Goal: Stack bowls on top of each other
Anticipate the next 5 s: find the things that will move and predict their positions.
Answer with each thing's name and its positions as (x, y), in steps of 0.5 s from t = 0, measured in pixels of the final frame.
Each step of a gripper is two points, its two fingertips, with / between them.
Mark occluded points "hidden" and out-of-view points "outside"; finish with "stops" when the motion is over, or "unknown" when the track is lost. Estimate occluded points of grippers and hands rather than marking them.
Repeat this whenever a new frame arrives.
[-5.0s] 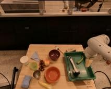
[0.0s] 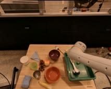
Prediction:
robot's right gripper: (72, 60)/(65, 50) (72, 60)/(65, 49) (72, 59)/(64, 49) (71, 58)/(63, 49) (71, 57)/(63, 49) (71, 57)/(63, 48) (71, 56)/(63, 48) (71, 55)/(63, 49) (70, 55)/(64, 50) (70, 55)/(64, 51) (71, 55)/(64, 50)

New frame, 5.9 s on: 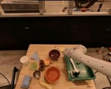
dark purple bowl: (54, 55) (54, 55) (54, 55) (55, 55) (55, 55) (55, 55) (55, 55) (55, 55) (55, 55) (54, 56) (54, 58)
robot's right gripper: (67, 55)/(58, 49) (63, 54)/(54, 49) (61, 56)/(52, 51) (60, 56)/(51, 51) (60, 57)/(52, 52) (61, 59)/(52, 53) (60, 58)/(55, 55) (59, 57)/(58, 57) (59, 57)/(59, 57) (60, 58)/(59, 57) (60, 59)/(59, 58)

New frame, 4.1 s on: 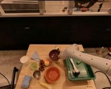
dark purple bowl: (55, 55) (54, 57) (54, 58) (54, 60) (54, 61) (54, 62) (54, 64) (53, 65) (53, 67) (53, 68) (53, 69)
robot's right gripper: (60, 57)/(59, 57) (60, 58)/(59, 58) (60, 59)/(59, 59) (60, 61)/(59, 61) (60, 63)/(59, 63) (59, 65)/(58, 64) (59, 67)/(58, 66) (59, 68)/(58, 68) (60, 69)/(58, 68) (60, 69)/(58, 69) (59, 70)/(58, 70)

